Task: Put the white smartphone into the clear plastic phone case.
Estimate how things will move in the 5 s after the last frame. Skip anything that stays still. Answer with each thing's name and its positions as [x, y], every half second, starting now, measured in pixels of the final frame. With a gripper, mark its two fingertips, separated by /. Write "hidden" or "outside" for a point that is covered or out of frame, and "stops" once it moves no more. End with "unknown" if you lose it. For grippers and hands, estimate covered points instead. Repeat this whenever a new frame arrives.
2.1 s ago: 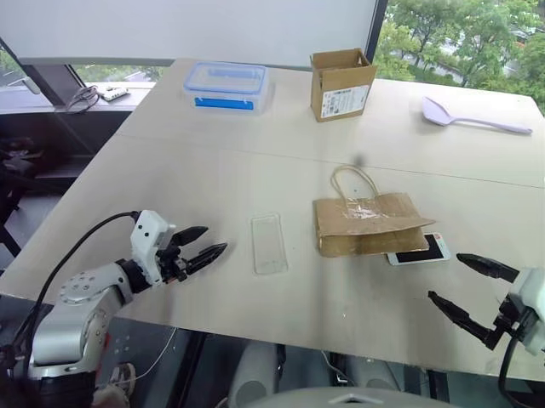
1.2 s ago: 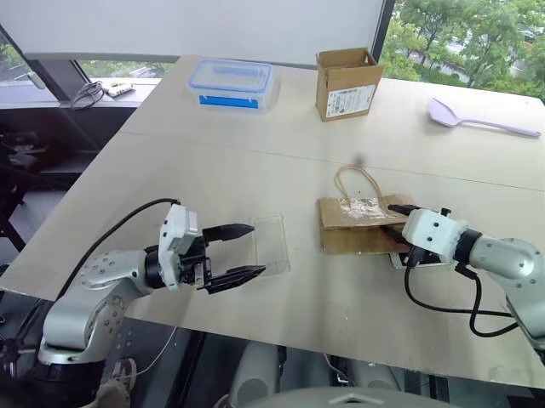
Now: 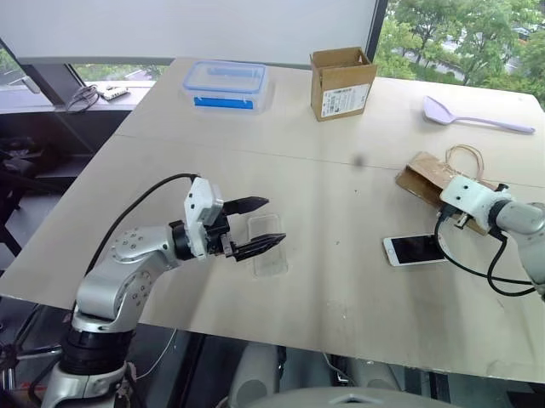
brown paper bag: [446, 189] [447, 188] [443, 186] [432, 181] [433, 182] [440, 185] [446, 188] [446, 188] [446, 188] [443, 186] [440, 185]
clear plastic phone case: [269, 245] [269, 245] [266, 245] [253, 248] [254, 248] [259, 246] [268, 241] [295, 224] [309, 225] [306, 225] [303, 225]
white smartphone: [417, 250] [417, 250] [414, 248] [401, 241] [402, 241] [407, 245] stops
left gripper: [269, 201]/[286, 235] [267, 196]/[286, 228] [268, 190]/[289, 220] [266, 193]/[286, 222] [249, 213]/[265, 241] [255, 237]/[256, 259] [268, 252]/[259, 267] [305, 236]/[305, 240] [331, 233]/[332, 247] [305, 235]/[311, 264] [284, 237]/[295, 276]
right gripper: [441, 192]/[439, 196] [446, 167]/[422, 177] [440, 141]/[397, 155] [412, 150]/[374, 168] [366, 202]/[342, 238] [370, 229]/[349, 271] [377, 247]/[356, 291] [391, 228]/[365, 265] [405, 221]/[379, 254] [404, 222]/[394, 257] [403, 224]/[406, 259]

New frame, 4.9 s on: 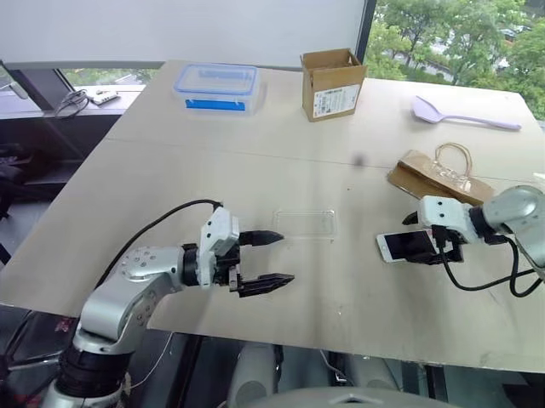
brown paper bag: [440, 185] [440, 185] [440, 185] [440, 185] [440, 185] [440, 185] [440, 185] [440, 185] [440, 185] [440, 185] [425, 183]
white smartphone: [410, 246] [407, 245] [380, 236] [371, 242] [373, 249] [369, 250] [368, 250] [362, 251] [360, 252] [359, 252] [347, 246]
left gripper: [284, 237]/[295, 277] [280, 235]/[295, 274] [266, 242]/[284, 277] [272, 236]/[289, 273] [270, 240]/[287, 275] [271, 244]/[284, 271] [273, 249]/[280, 263] [273, 252]/[274, 256] [271, 252]/[272, 255] [268, 251]/[270, 254] [273, 256]/[275, 259]
right gripper: [403, 223]/[406, 258] [403, 230]/[406, 260] [382, 225]/[369, 247] [405, 212]/[391, 243] [402, 222]/[394, 258] [394, 240]/[390, 278] [393, 237]/[387, 275] [384, 236]/[377, 276] [339, 235]/[338, 277] [361, 229]/[375, 269] [337, 223]/[361, 254]

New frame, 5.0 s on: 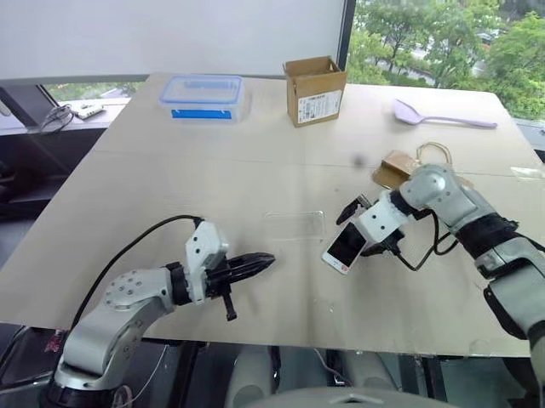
brown paper bag: [425, 183] [411, 184] [443, 186] stops
clear plastic phone case: [295, 225] [290, 225] [308, 220] [298, 215] [298, 215] [301, 213] [308, 226] [314, 239] [324, 247] [343, 247] [343, 243]
white smartphone: [347, 246] [340, 241] [359, 241] [347, 238] [348, 237] [351, 235] [365, 230] [379, 226] [389, 218] [377, 222] [365, 231]
left gripper: [273, 256]/[275, 259] [269, 252]/[271, 256] [269, 244]/[271, 247] [270, 233]/[272, 235] [268, 234]/[270, 237] [272, 230]/[274, 233] [284, 241]/[285, 244] [296, 252]/[295, 255] [314, 256]/[313, 260] [333, 246]/[335, 260] [324, 230]/[333, 258]
right gripper: [337, 223]/[361, 254] [336, 224]/[354, 250] [363, 227]/[364, 254] [355, 236]/[355, 242] [361, 221]/[351, 253] [363, 224]/[356, 252] [379, 222]/[368, 249] [394, 220]/[380, 246] [405, 213]/[387, 240] [392, 214]/[378, 243] [378, 220]/[370, 250]

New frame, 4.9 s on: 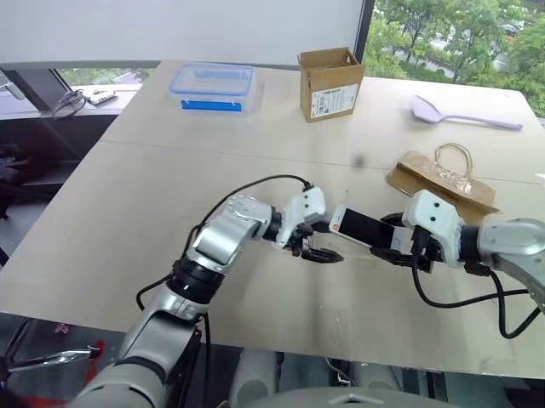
white smartphone: [367, 229] [359, 236] [359, 243] [360, 241] [360, 241] [357, 240] [355, 240] stops
left gripper: [336, 229]/[344, 258] [289, 233]/[298, 258] [287, 232]/[297, 255] [296, 232]/[301, 243] [300, 236]/[301, 240] [302, 237]/[303, 240] [304, 238]/[304, 241] stops
right gripper: [381, 219]/[370, 250] [368, 222]/[368, 252] [367, 227]/[370, 257] [369, 226]/[370, 257] [370, 228]/[370, 257] [368, 224]/[365, 259] [353, 209]/[349, 234] [337, 218]/[335, 230] [330, 229]/[329, 235] [340, 251]/[340, 256] [354, 255]/[354, 259]

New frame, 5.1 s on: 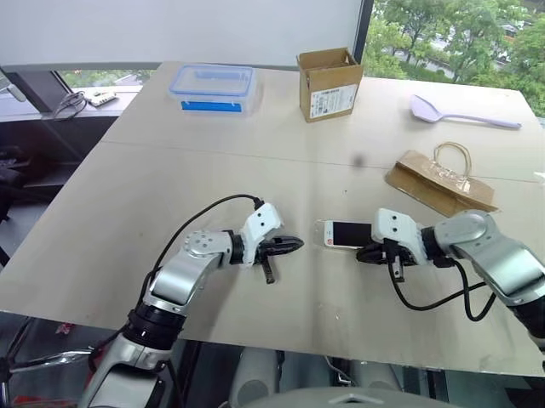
brown paper bag: [443, 186] [443, 186] [443, 186] [443, 186] [443, 186] [443, 186] [443, 186] [426, 182] stops
clear plastic phone case: [346, 235] [346, 235] [346, 236] [346, 236] [346, 236] [347, 237] [341, 237] [330, 236] [327, 224] [336, 230] [335, 237]
white smartphone: [356, 235] [356, 235] [355, 236] [356, 235] [356, 235] [352, 236] [343, 235] [331, 235] [324, 219] [337, 227] [332, 229]
left gripper: [303, 241]/[304, 244] [303, 242]/[304, 245] [304, 243]/[305, 245] [305, 239]/[306, 241] [310, 233]/[311, 235] [313, 233]/[313, 235] [309, 232]/[310, 235] [298, 232]/[299, 235] [296, 233]/[297, 235] [301, 233]/[301, 235] [302, 233]/[303, 235]
right gripper: [357, 254]/[357, 258] [344, 249]/[344, 253] [331, 244]/[331, 248] [328, 219]/[328, 224] [393, 218]/[393, 222] [384, 236]/[384, 241] [376, 240]/[376, 244] [363, 236]/[363, 241] [350, 209]/[351, 212] [347, 246]/[347, 249] [341, 247]/[341, 251]

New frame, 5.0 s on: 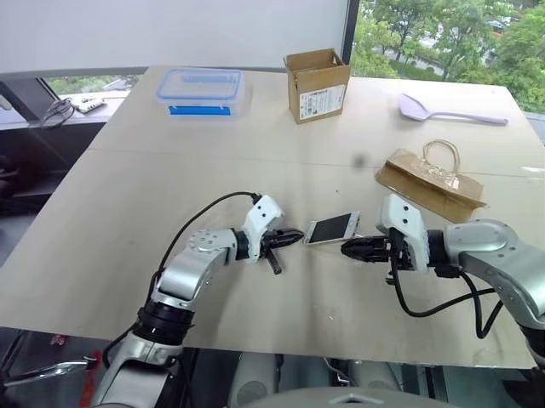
white smartphone: [332, 229] [338, 238] [337, 243] [332, 232] stops
right gripper: [341, 247]/[341, 251] [357, 259]/[357, 263] [367, 262]/[367, 266] [363, 233]/[363, 237] [363, 226]/[363, 230] [378, 222]/[379, 225] [360, 220]/[361, 224] [330, 206]/[330, 210] [304, 229]/[304, 233] [358, 202]/[358, 206] [361, 222]/[361, 226]

